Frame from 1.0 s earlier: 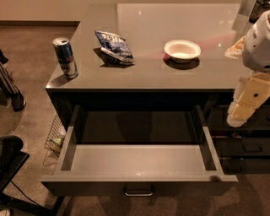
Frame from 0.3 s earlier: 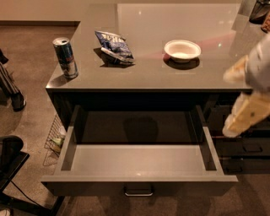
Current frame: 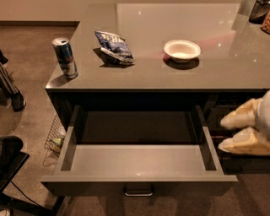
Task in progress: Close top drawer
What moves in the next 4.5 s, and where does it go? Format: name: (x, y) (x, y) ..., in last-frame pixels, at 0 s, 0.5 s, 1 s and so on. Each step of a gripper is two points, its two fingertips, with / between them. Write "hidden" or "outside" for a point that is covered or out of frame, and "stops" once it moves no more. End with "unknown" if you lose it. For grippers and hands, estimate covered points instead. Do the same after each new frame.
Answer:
gray top drawer with metal handle: (139, 150) (139, 150) (139, 150) (139, 150) (139, 150) (139, 147) (139, 137) (138, 128) (138, 117) (138, 117)
robot gripper with yellow fingers: (221, 123)/(219, 147) (219, 165)/(218, 170) (211, 197)/(210, 202) (199, 198)/(199, 202) (188, 199)/(188, 203) (181, 196)/(180, 200) (179, 184)/(178, 188) (177, 170)/(177, 174) (174, 151)/(174, 154) (172, 150)/(171, 154)

